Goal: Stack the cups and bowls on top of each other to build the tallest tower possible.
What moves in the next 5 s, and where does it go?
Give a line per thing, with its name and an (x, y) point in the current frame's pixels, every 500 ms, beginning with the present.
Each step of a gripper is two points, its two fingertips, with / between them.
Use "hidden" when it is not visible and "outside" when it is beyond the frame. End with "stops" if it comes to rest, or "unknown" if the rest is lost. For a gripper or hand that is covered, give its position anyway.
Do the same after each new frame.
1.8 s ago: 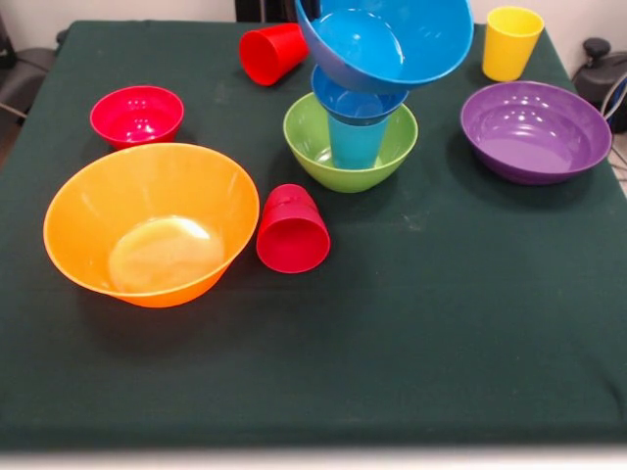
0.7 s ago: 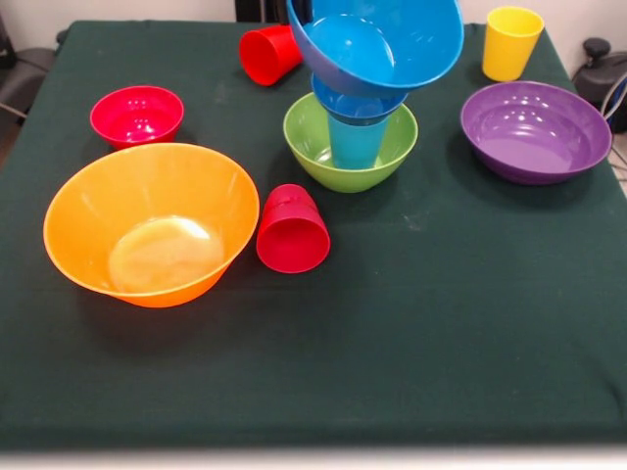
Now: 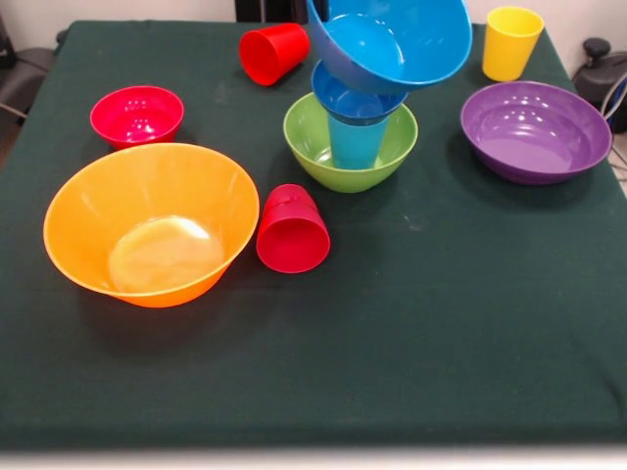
large light blue bowl: (389, 27) (409, 45) (397, 60) (385, 64) (375, 57) (372, 49) (373, 45) (371, 41) (371, 34) (376, 30) (380, 30)
black two-finger gripper: (302, 23)/(323, 20) (320, 42)/(342, 37) (311, 63)/(333, 58) (301, 69)/(323, 66) (290, 57)/(313, 54) (285, 47)/(307, 44) (286, 41)/(308, 38) (283, 35)/(305, 32) (282, 26)/(304, 24) (287, 22)/(308, 20) (291, 21)/(313, 19)

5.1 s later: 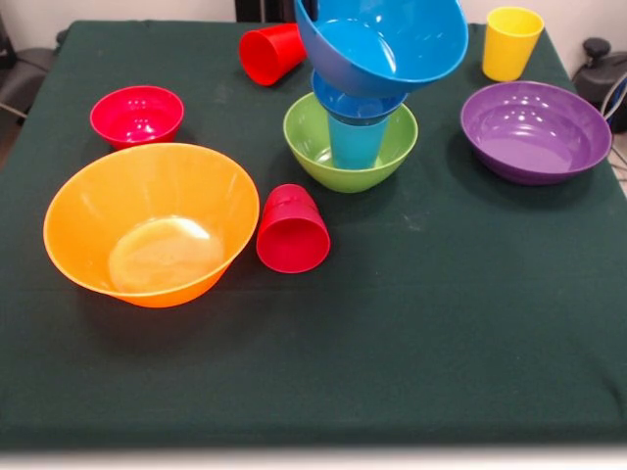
large light blue bowl: (381, 30) (387, 48) (397, 63) (402, 71) (382, 35) (382, 8) (415, 0) (441, 6) (435, 13) (409, 20) (381, 37)
black two-finger gripper: (292, 22)/(313, 20) (299, 45)/(320, 41) (312, 69)/(333, 64) (321, 83)/(342, 78) (301, 41)/(321, 37) outside outside (369, 29)/(389, 16) (361, 34)/(381, 22) (339, 42)/(357, 34) (313, 57)/(330, 53)

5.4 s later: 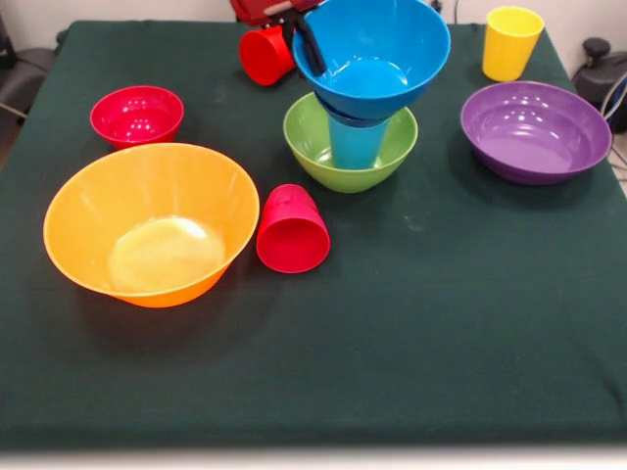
large light blue bowl: (371, 55) (367, 64) (368, 70) (377, 62) (371, 43) (362, 28) (364, 29) (366, 43) (366, 56) stops
small dark blue bowl: (362, 86) (364, 93) (368, 98) (370, 93) (367, 88) stops
black two-finger gripper: (304, 76)/(321, 73) (301, 85)/(318, 82) (303, 90)/(320, 88) (310, 84)/(327, 79) (300, 62)/(318, 57) (289, 45)/(308, 41) (290, 45)/(311, 39) (285, 47)/(318, 41) (279, 49)/(324, 40) (275, 49)/(323, 40) outside

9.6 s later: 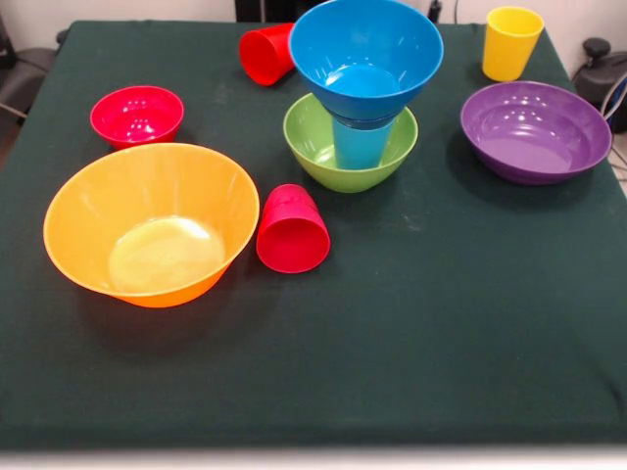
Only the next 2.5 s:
black two-finger gripper: outside (396, 44)/(482, 40) (402, 72)/(486, 70) (420, 78)/(505, 73) outside outside

